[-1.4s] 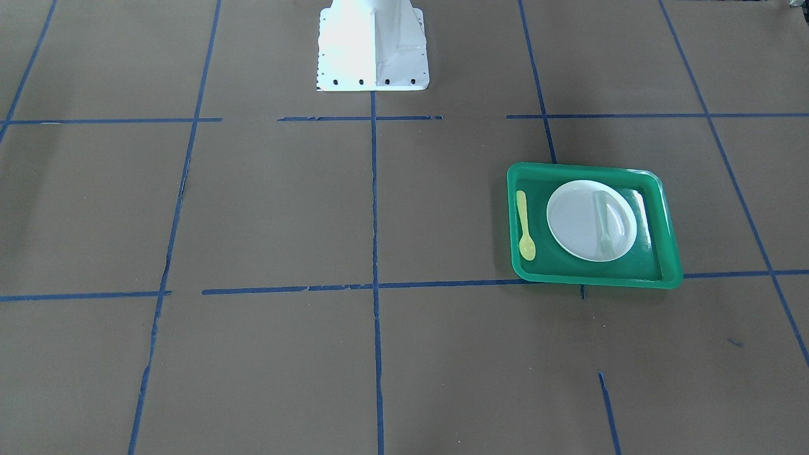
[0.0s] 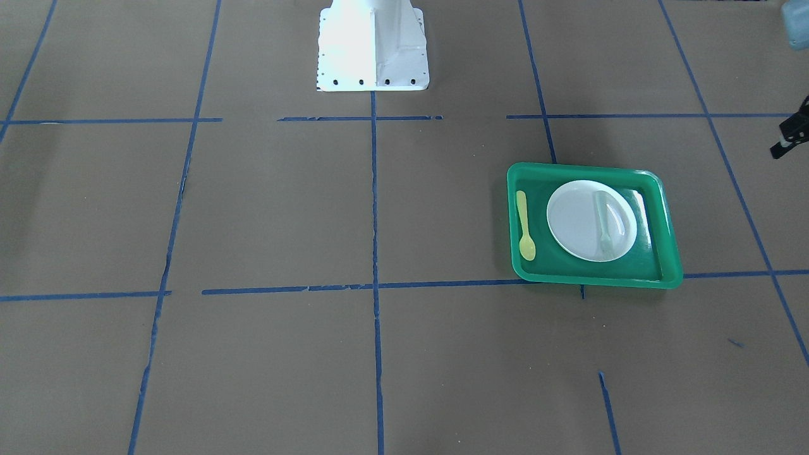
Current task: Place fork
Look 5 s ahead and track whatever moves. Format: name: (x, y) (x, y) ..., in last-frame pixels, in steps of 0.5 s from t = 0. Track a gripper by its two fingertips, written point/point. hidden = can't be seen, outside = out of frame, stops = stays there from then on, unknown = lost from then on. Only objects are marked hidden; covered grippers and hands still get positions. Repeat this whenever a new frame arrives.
pale plastic fork: (603, 221) (603, 221) (603, 221) (603, 221) (603, 221) (603, 221) (603, 221) (605, 221) (608, 220) (610, 220) (645, 225)
black robot gripper: (774, 157)/(808, 163) (692, 179)/(739, 185) (640, 196)/(686, 202) (590, 213)/(635, 218) (590, 214)/(628, 218) (591, 214)/(623, 217) (592, 214)/(617, 216) (594, 212)/(616, 215) (597, 211)/(614, 213) (600, 210)/(613, 211) (635, 213)/(648, 214)

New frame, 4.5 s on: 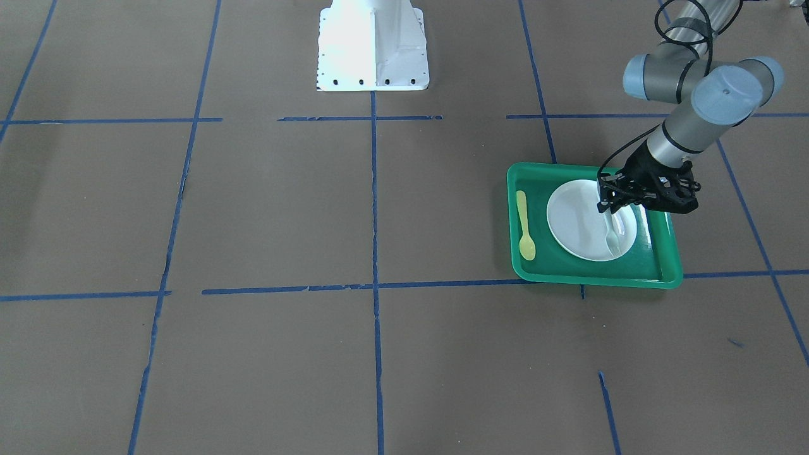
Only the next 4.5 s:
pale plastic fork: (611, 220) (647, 226) stops
black robot gripper: (600, 210)/(613, 211) (638, 213)/(651, 215) (642, 213)/(659, 215) (641, 213)/(663, 215) (641, 212)/(668, 214) (638, 209)/(681, 211) outside outside outside outside

